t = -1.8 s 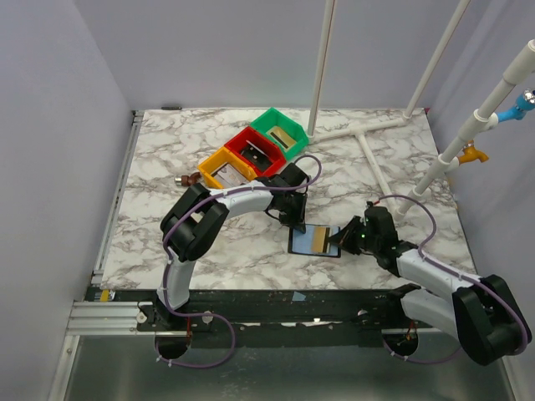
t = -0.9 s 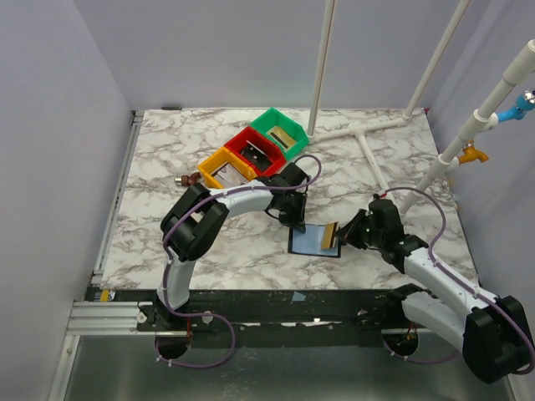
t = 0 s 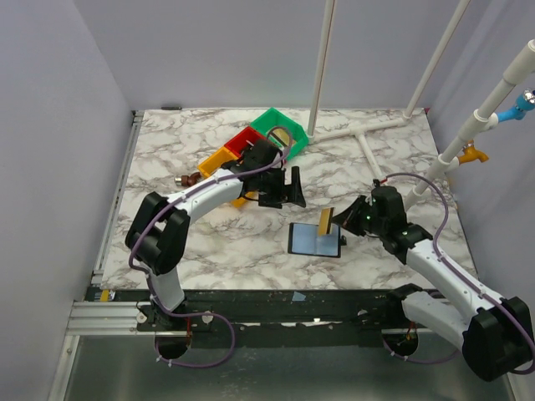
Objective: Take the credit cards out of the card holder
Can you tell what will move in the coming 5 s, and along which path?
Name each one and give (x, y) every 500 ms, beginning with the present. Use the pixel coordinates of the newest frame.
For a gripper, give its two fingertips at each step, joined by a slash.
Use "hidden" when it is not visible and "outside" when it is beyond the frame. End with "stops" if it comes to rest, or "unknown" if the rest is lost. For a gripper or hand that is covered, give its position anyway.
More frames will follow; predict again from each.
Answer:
gold credit card: (326, 221) (315, 207) (307, 197) (304, 192) (303, 184) (293, 142) (288, 127) (286, 122) (285, 131) (283, 138) (282, 137)
robot's left gripper: (283, 207)/(305, 205) (288, 204)/(307, 199) (296, 202)/(306, 197) (303, 193)/(303, 193) (303, 192)/(303, 192) (291, 141)/(291, 141) (286, 125)/(286, 125) (285, 123)/(285, 123) (280, 129)/(282, 127) (276, 128)/(284, 116) (273, 113)/(283, 101)
robot's right gripper: (332, 219)/(332, 219) (323, 205)/(323, 205) (313, 193)/(313, 193) (312, 192)/(312, 192) (312, 186)/(325, 200) (323, 189)/(339, 202) (329, 193)/(346, 206) (333, 196)/(350, 209) (334, 196)/(351, 210) (333, 197)/(350, 210) (330, 201)/(349, 215)

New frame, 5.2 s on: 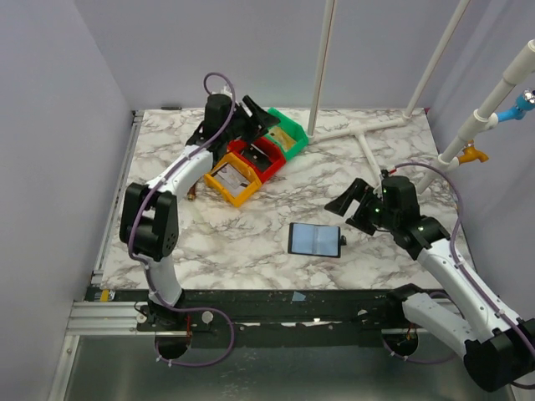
robot's left gripper: (267, 129)/(277, 119) (268, 197)/(280, 190) (278, 227)/(288, 223) (281, 240)/(290, 237) (285, 241)/(293, 239) (288, 240)/(295, 239) (290, 241)/(295, 239) (293, 240)/(296, 240) (303, 235)/(306, 234) (310, 232)/(315, 231) (313, 235)/(315, 234)
robot's right gripper: (327, 206)/(346, 220) (320, 215)/(340, 227) (312, 224)/(334, 233) (317, 229)/(337, 237) (325, 232)/(340, 239) (331, 239)/(339, 242) (335, 242)/(337, 243) (335, 244)/(335, 244) (326, 239)/(326, 239) stops

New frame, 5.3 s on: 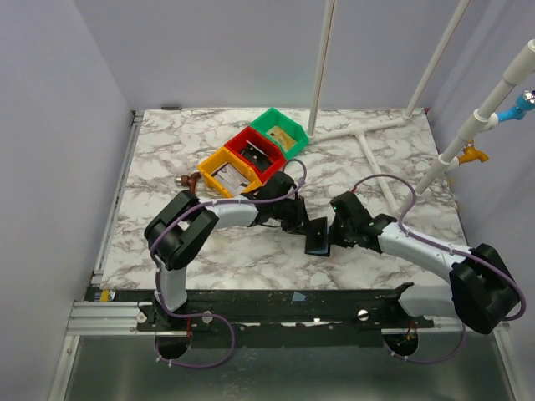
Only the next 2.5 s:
robot's left gripper: (315, 234)/(316, 234) (317, 235)/(317, 235) (323, 239)/(323, 239) (324, 242)/(324, 242) (324, 224)/(325, 224) (273, 191)/(291, 191)
robot's right gripper: (327, 239)/(327, 239) (331, 235)/(332, 235) (337, 231)/(340, 232) (339, 225)/(343, 226) (337, 220)/(343, 223) (326, 200)/(349, 210)

